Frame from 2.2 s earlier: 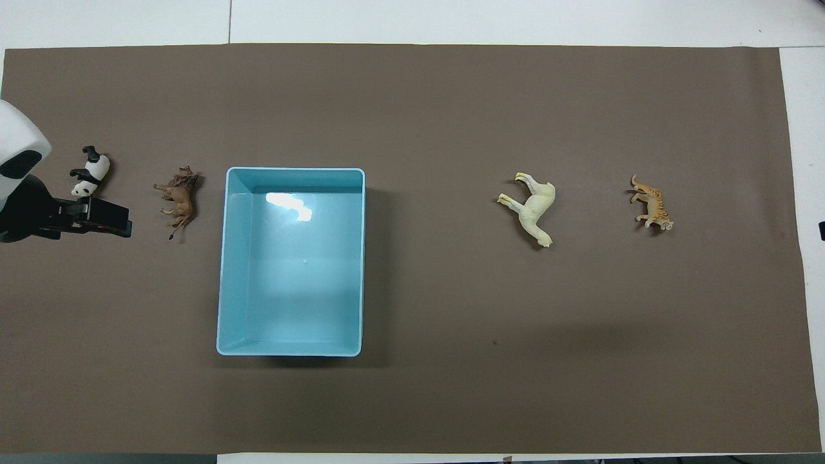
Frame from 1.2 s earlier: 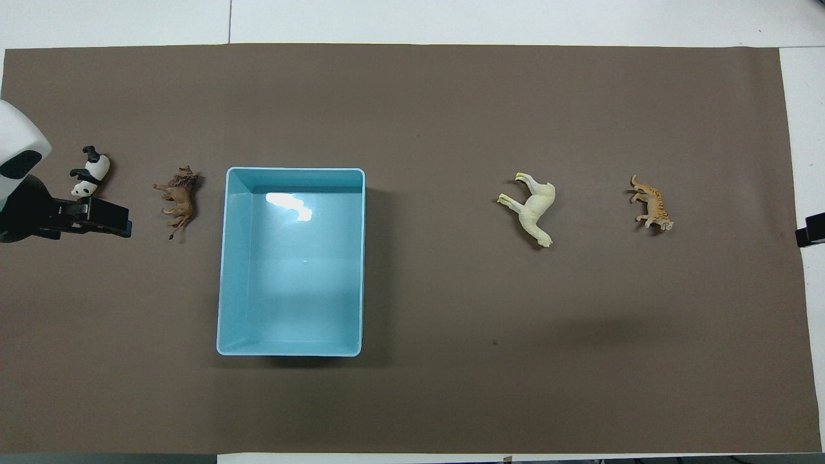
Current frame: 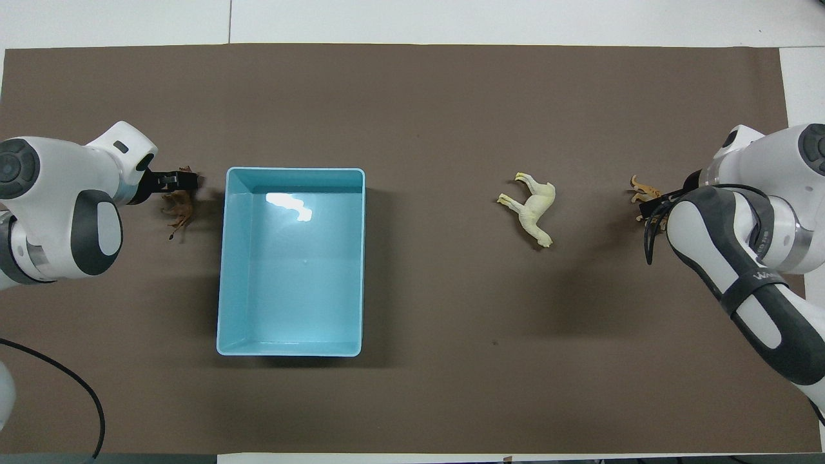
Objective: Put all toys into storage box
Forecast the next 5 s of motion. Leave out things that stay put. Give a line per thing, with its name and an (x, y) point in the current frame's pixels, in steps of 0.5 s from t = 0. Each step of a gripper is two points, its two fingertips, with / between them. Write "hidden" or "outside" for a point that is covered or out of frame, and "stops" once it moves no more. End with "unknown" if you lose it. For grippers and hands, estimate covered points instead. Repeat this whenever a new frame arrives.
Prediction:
brown toy lion: (181, 198) (185, 197) (186, 196) (158, 164) (243, 191) (315, 234) (330, 244) (330, 244) (330, 244) hidden hidden
orange toy tiger: (651, 205) (651, 205) (657, 202) (674, 183) (734, 164) (765, 163) (635, 175) hidden hidden hidden hidden
robot's left gripper: (189, 181)/(144, 186) (192, 184)/(151, 187) (189, 184)/(156, 186) (164, 154)/(127, 157) (241, 163)/(198, 172) (279, 197)/(222, 209) (121, 158)/(63, 164) (84, 163)/(33, 156) (96, 158)/(49, 152) (111, 171)/(66, 165) (107, 170)/(79, 167)
robot's right gripper: (688, 198)/(644, 210) (678, 206)/(636, 218) (667, 210)/(642, 217) (676, 198)/(650, 205) (738, 180)/(706, 186) (785, 188)/(747, 196) (663, 196)/(623, 200) (404, 227)/(366, 225) (319, 262)/(285, 259) (364, 256)/(310, 247) (523, 163)/(473, 141)

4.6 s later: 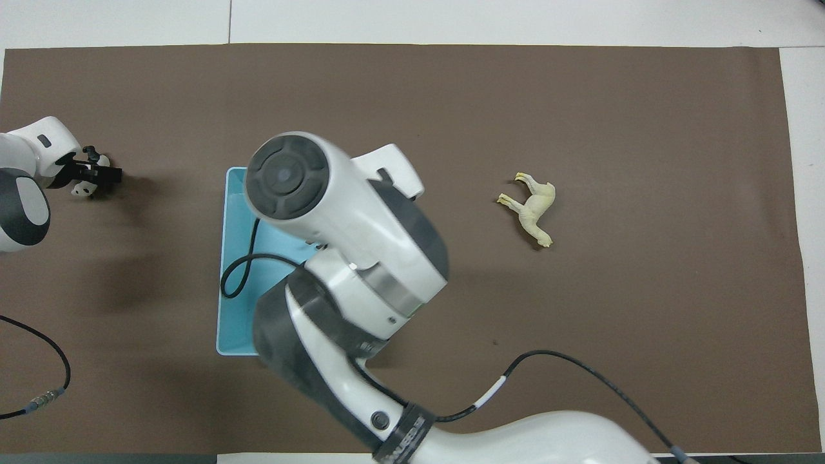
toy panda: (90, 173) (88, 174) (86, 153) (147, 151) (259, 207) (294, 234) (294, 233) hidden hidden hidden (289, 244)
cream toy llama: (532, 209) (532, 209) (532, 209) (532, 209) (532, 209) (532, 205) (482, 186) hidden hidden hidden (316, 232)
robot's left gripper: (113, 173)/(68, 167) (107, 170)/(81, 167) (84, 145)/(56, 144) (152, 128)/(120, 135) (268, 181)/(221, 196) (176, 156)/(116, 170) (82, 187)/(13, 195) (107, 220)/(41, 227) stops
robot's right gripper: (396, 236)/(341, 224) (556, 155)/(507, 131) (566, 190)/(520, 173) (569, 202)/(525, 187) (564, 206)/(521, 193) (548, 202)/(527, 195) (533, 176)/(507, 166) (329, 215)/(300, 204) (312, 229)/(267, 211) (402, 172)/(350, 140) (665, 116)/(602, 106)

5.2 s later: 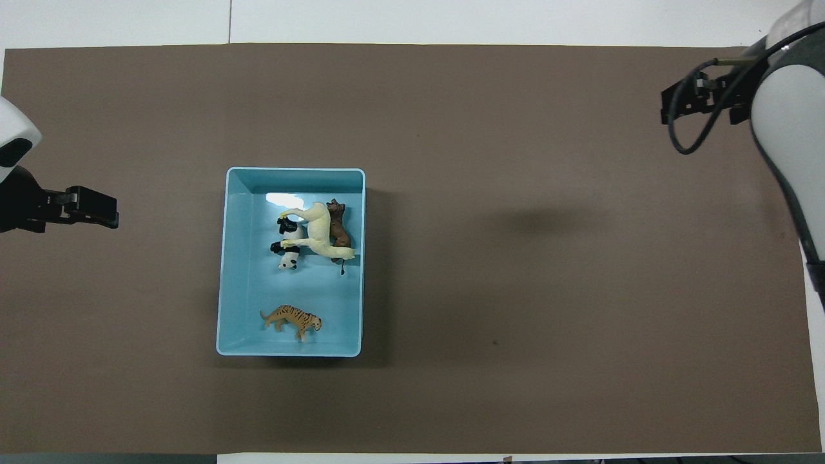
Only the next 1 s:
robot's right gripper: (722, 116)/(657, 115) outside/(777, 156) outside/(793, 228)

